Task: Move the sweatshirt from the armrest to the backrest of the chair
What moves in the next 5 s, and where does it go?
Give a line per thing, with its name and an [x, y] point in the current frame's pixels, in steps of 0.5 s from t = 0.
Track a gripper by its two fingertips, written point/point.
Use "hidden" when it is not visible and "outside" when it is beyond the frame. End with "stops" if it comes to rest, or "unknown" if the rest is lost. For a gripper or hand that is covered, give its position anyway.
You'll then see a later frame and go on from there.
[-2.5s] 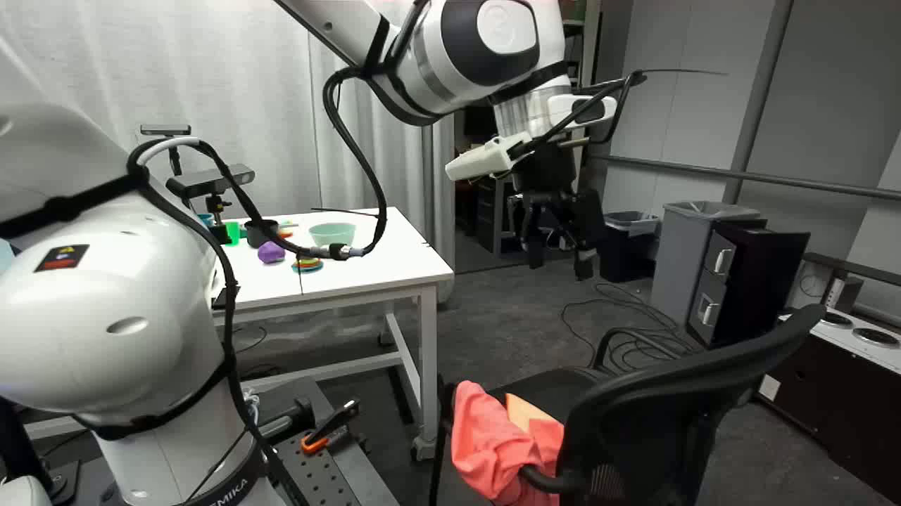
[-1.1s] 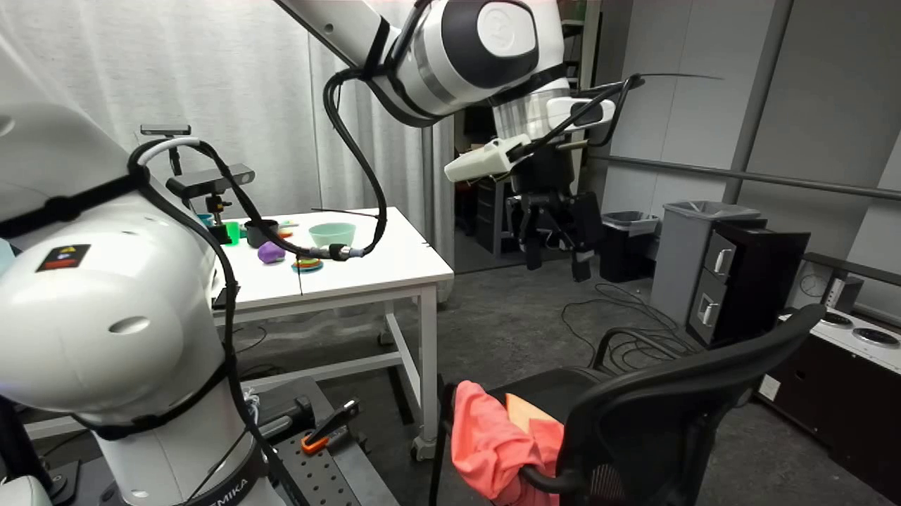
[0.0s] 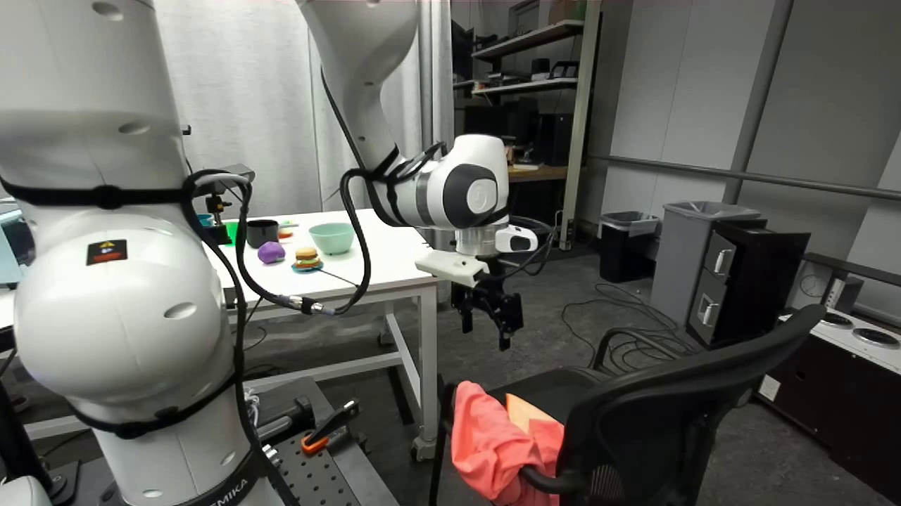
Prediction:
coral pink sweatshirt: [503, 448] [503, 448] [503, 448] [503, 448] [503, 448] [501, 450] [504, 450] [513, 434] [551, 386] [630, 326] [707, 273]
gripper: [503, 346]/[469, 330] [520, 378]/[486, 360] [522, 382]/[488, 364] [510, 403]/[477, 383] [500, 426]/[470, 404] [499, 429]/[482, 415] [504, 421]/[500, 417] [524, 387]/[521, 384] [563, 305]/[560, 303] [626, 235]/[622, 233] [726, 182]/[720, 181]

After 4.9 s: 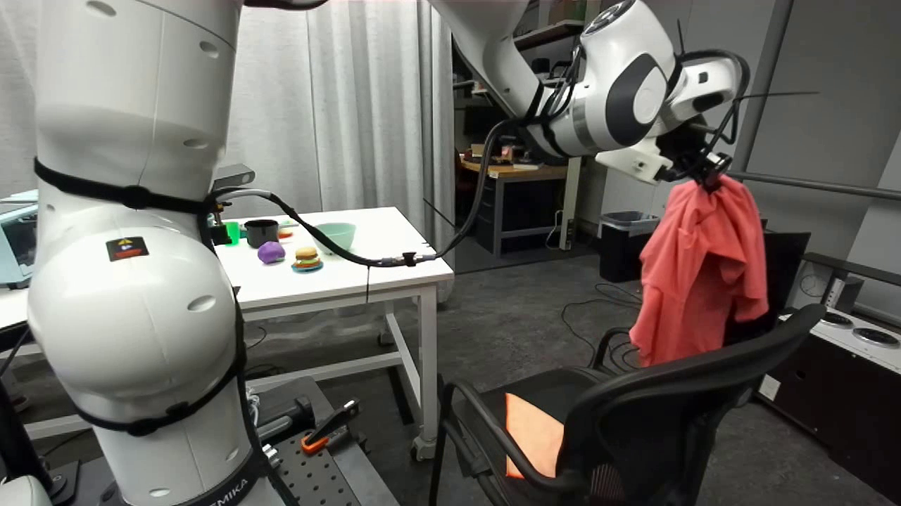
coral pink sweatshirt: [698, 274] [762, 268] [825, 261] [820, 277] [815, 292] [823, 303] [786, 365] [795, 371] stops
gripper: [710, 189]/[705, 187] [813, 167]/[805, 166] outside outside [857, 225]/[849, 224] [892, 236]/[883, 235] outside/[892, 240] outside/[849, 230] [855, 229]/[790, 217] [847, 203]/[778, 193] [849, 174]/[777, 168]

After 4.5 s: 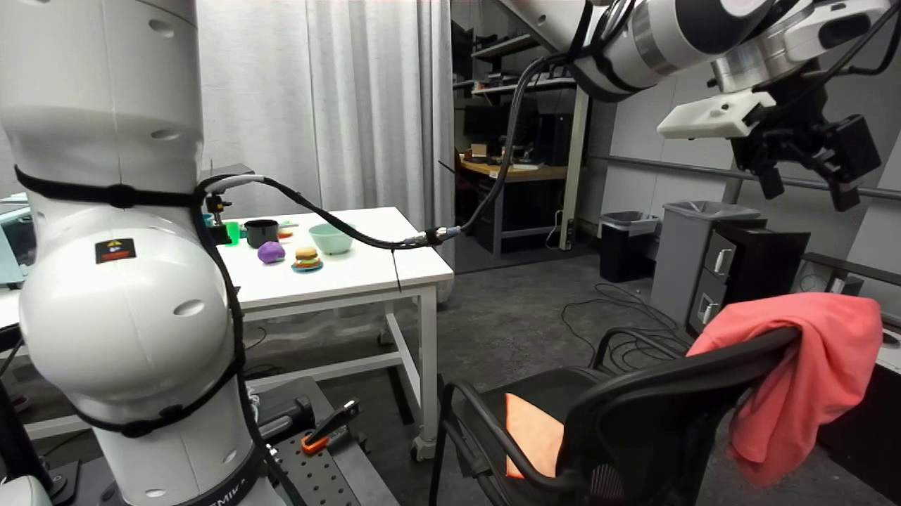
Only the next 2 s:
gripper: [847, 205]/[779, 195] [848, 176]/[777, 169] [861, 166]/[786, 160] stops

